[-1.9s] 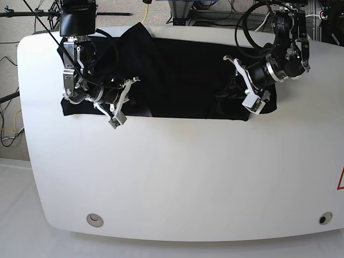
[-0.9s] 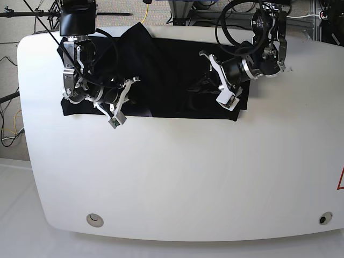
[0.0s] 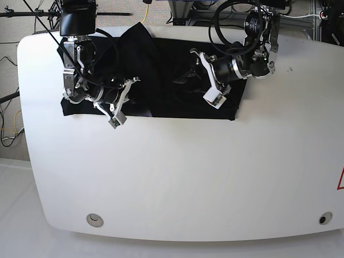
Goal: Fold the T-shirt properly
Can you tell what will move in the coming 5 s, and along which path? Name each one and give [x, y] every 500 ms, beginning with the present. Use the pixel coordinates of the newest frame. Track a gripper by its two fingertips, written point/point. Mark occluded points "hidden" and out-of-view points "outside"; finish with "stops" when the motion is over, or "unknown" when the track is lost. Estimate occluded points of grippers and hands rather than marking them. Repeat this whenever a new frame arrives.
robot's left gripper: [182, 91]/[174, 83] [177, 92]/[171, 85] [189, 100]/[181, 91] [200, 83]/[193, 75] [201, 88]/[200, 86] [197, 86]/[197, 86] [197, 92]/[196, 91] [197, 89]/[195, 87] [203, 97]/[197, 89] [200, 99]/[197, 94] [215, 108]/[212, 105]
robot's right gripper: [138, 100]/[138, 100] [138, 100]/[138, 100] [138, 100]/[138, 100] [139, 100]/[139, 101] [137, 114]/[137, 114] [138, 111]/[138, 111] [134, 120]/[127, 123] [139, 113]/[133, 117] [145, 111]/[137, 115] [132, 121]/[126, 123] [129, 110]/[115, 117]

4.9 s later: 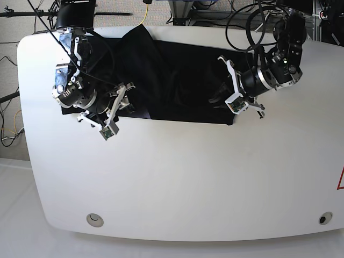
robot's left gripper: [213, 107]/[210, 103] [220, 102]/[216, 97] [221, 99]/[218, 95] [220, 99]/[217, 96] [228, 110]/[225, 107] [250, 120]/[246, 117] [243, 113]/[239, 110] [248, 120]/[234, 110] [248, 119]/[233, 110] [242, 119]/[228, 111] [240, 118]/[225, 110]
robot's right gripper: [133, 111]/[118, 119] [124, 103]/[111, 108] [104, 90]/[88, 93] [121, 89]/[106, 93] stops

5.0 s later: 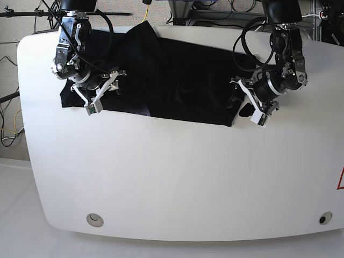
robot's left gripper: [240, 118]/[225, 110] [236, 112]/[222, 105] [228, 113]/[214, 105] [227, 118]/[213, 109] [223, 116]/[209, 106] [222, 115]/[208, 105] [229, 120]/[215, 110] [229, 119]/[215, 109] [226, 119]/[212, 109] [210, 117]/[197, 104] [213, 110]/[200, 98]

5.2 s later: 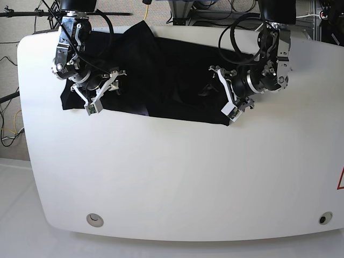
black T-shirt: [154, 76] [154, 76] [154, 76] [140, 74] stops
robot's left gripper: [213, 107]/[200, 97] [207, 102]/[206, 101] [201, 99]/[200, 98] [175, 86]/[174, 84] [170, 88]/[170, 87] [169, 93]/[168, 92] [155, 78]/[155, 77] [151, 71]/[150, 70] [153, 81]/[145, 63] [143, 85]/[136, 66] [170, 96]/[161, 78]

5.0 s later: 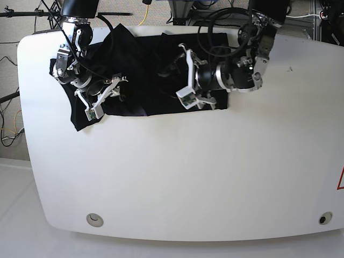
robot's left gripper: [170, 96]/[161, 78] [193, 102]/[183, 85] [210, 107]/[199, 90] [198, 105]/[188, 88] [172, 88]/[162, 71] [157, 79]/[149, 62] [149, 78]/[141, 60] [145, 87]/[138, 68] [175, 89]/[168, 76] [176, 75]/[176, 74] [173, 75]/[173, 75]

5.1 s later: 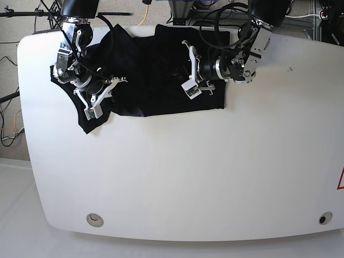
black T-shirt: [140, 74] [143, 77] [151, 86] [159, 91] [160, 90] stops
robot's left gripper: [172, 76]/[172, 76] [176, 78]/[176, 78] [196, 93]/[196, 93] [209, 104]/[209, 104] [209, 105]/[209, 105] [208, 107]/[208, 107] [204, 115]/[204, 115] [213, 131]/[213, 131] [233, 136]/[232, 136] [242, 135]/[242, 134] [245, 133]/[244, 133]
robot's right gripper: [120, 95]/[117, 96] [122, 99]/[120, 99] [124, 106]/[122, 106] [123, 111]/[121, 110] [122, 108]/[117, 107] [125, 119]/[103, 118] [116, 121]/[94, 121] [76, 102]/[57, 95] [69, 88]/[52, 79] [75, 75]/[60, 66] [77, 75]/[63, 67]

